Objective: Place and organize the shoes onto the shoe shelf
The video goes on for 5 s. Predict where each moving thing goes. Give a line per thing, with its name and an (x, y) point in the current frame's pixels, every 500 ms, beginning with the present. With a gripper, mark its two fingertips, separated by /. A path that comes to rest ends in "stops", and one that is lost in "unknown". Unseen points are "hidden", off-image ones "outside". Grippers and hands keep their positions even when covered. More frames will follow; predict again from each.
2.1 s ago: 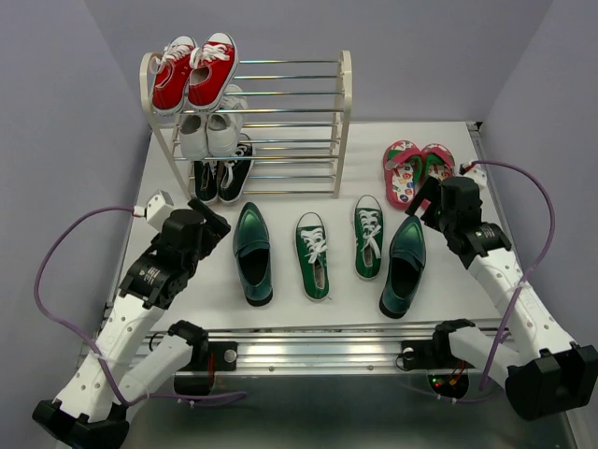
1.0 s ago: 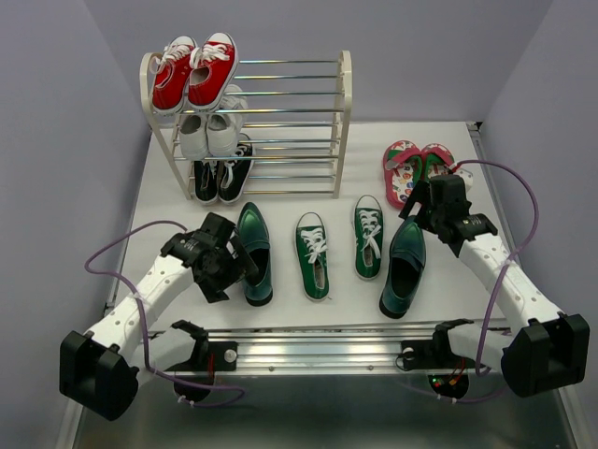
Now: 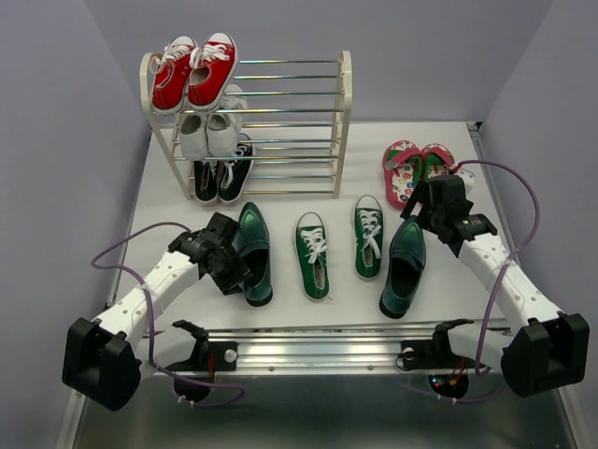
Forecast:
glossy green loafer: (252, 254) (249, 260) (257, 242) (267, 215) (274, 197) (280, 186) (272, 179) (272, 172) (271, 169) (273, 163) (272, 162)
robot's left gripper: (241, 290)/(251, 283) (240, 293)/(241, 292) (242, 274)/(243, 274) (247, 257)/(249, 256) (259, 230)/(261, 230) (263, 218)/(264, 218) (257, 208)/(258, 207) (258, 202)/(259, 201) (258, 201)/(260, 200) (260, 191)/(261, 190) (258, 190)/(259, 189)

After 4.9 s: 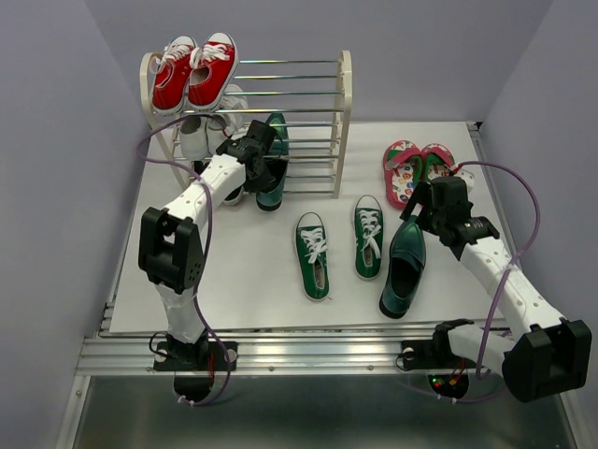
glossy green loafer: (404, 268) (404, 268) (404, 268) (404, 268) (404, 268) (404, 268) (404, 268) (404, 268) (404, 268) (403, 268) (401, 255)
robot's left gripper: (259, 189)/(260, 189) (256, 190)/(257, 190) (255, 189)/(256, 189) (256, 187)/(258, 187) (254, 185)/(263, 181) (250, 185)/(269, 176) (242, 199)/(271, 187) (217, 231)/(247, 218) stops
robot's right gripper: (407, 211)/(437, 224) (407, 211)/(437, 224) (408, 209)/(439, 222) (409, 209)/(439, 222) (409, 209)/(439, 222) (408, 211)/(438, 224) (402, 247)/(432, 260) (383, 282)/(415, 291) (400, 280)/(431, 298) (401, 302)/(411, 309) (415, 288)/(416, 288)

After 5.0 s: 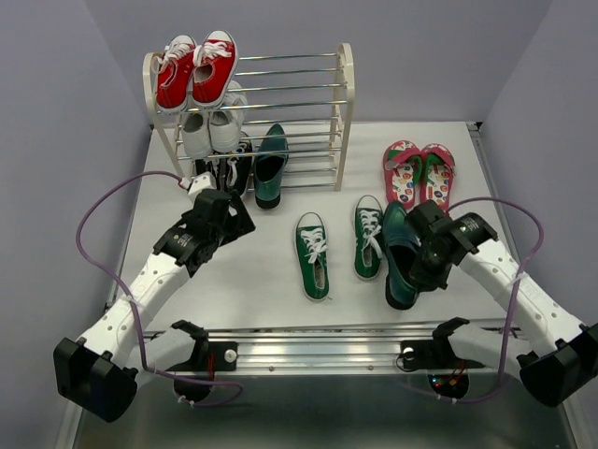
glossy green loafer: (401, 255) (390, 210) (357, 221) (345, 218) (335, 206) (325, 180) (318, 168) (312, 156) (311, 156) (307, 161) (307, 162)
robot's right gripper: (415, 288)/(416, 288) (415, 252)/(416, 253) (383, 252)/(384, 252) (373, 246)/(374, 246) (359, 230)/(360, 230) (348, 210)/(349, 210) (335, 199)/(336, 199) (326, 189)/(326, 189) (323, 182)/(327, 184) (318, 175)/(329, 181) (311, 171)/(334, 181)

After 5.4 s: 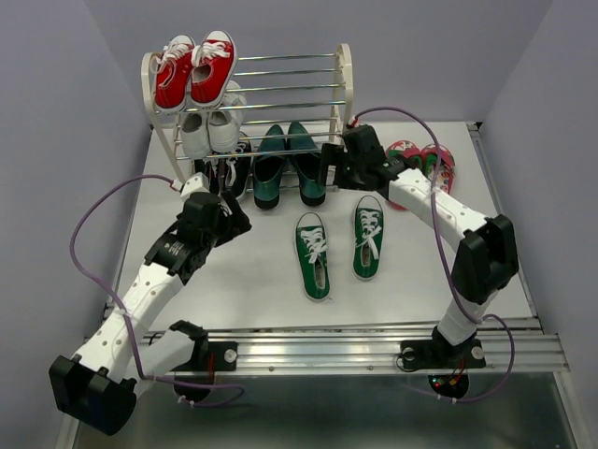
green canvas sneaker: (313, 256) (313, 256) (313, 256) (313, 256) (313, 256) (311, 254) (307, 250) (303, 245) (298, 220) (290, 183) (270, 151)
robot's left gripper: (218, 231)/(247, 218) (222, 235)/(250, 221) (228, 248)/(254, 233) (261, 266)/(289, 256) (297, 290)/(328, 287) (299, 285)/(330, 286) (308, 286)/(325, 288) (312, 284)/(312, 284) (298, 258)/(298, 258) (288, 229)/(288, 229) (270, 194)/(270, 194)
robot's right gripper: (317, 180)/(346, 183) (351, 206)/(382, 209) (359, 226)/(390, 230) (356, 234)/(385, 236) (358, 238)/(389, 239) (369, 235)/(399, 239) (372, 233)/(402, 238) stops

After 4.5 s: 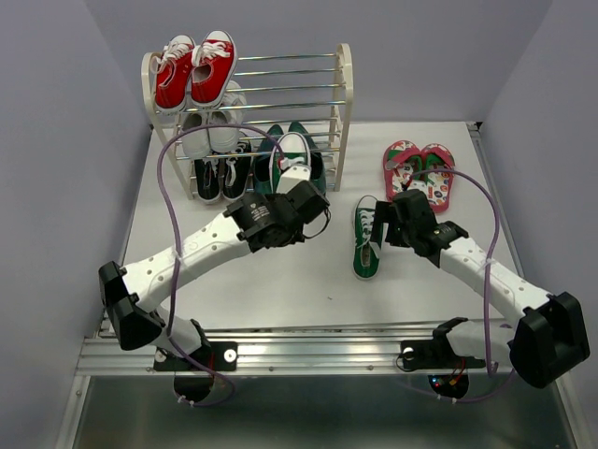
green canvas sneaker: (290, 183) (270, 151) (270, 126) (266, 114) (262, 109) (261, 111) (261, 114) (261, 116) (263, 119) stops
robot's left gripper: (288, 229)/(288, 229) (270, 194)/(270, 194) (271, 169)/(271, 169) (267, 156)/(267, 156) (259, 150)/(259, 150) (255, 148)/(255, 148) (251, 146)/(264, 148) (257, 144)/(261, 144) (262, 132)/(265, 132) (266, 138)/(269, 139) (255, 135)/(273, 137)

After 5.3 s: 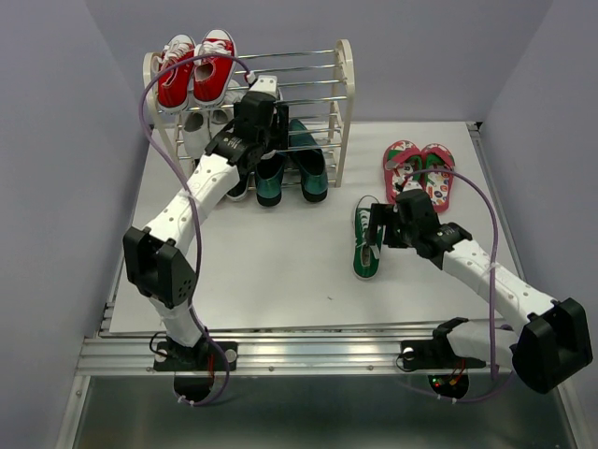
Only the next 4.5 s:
green canvas sneaker: (368, 237) (368, 237) (368, 237) (367, 237) (355, 218) (338, 187) (320, 151) (304, 123) (298, 118) (297, 114)
robot's left gripper: (254, 133)/(282, 135) (258, 184)/(290, 184) (233, 230)/(265, 223) (230, 232)/(262, 224) (228, 231)/(260, 223) stops
robot's right gripper: (366, 235)/(396, 237) (365, 243)/(395, 245) (352, 259)/(382, 260) (367, 265)/(369, 266) (370, 253)/(371, 253) (350, 233)/(351, 232) (324, 186)/(325, 186) (309, 152)/(310, 152) (302, 147)/(303, 147) (302, 144)/(304, 144)

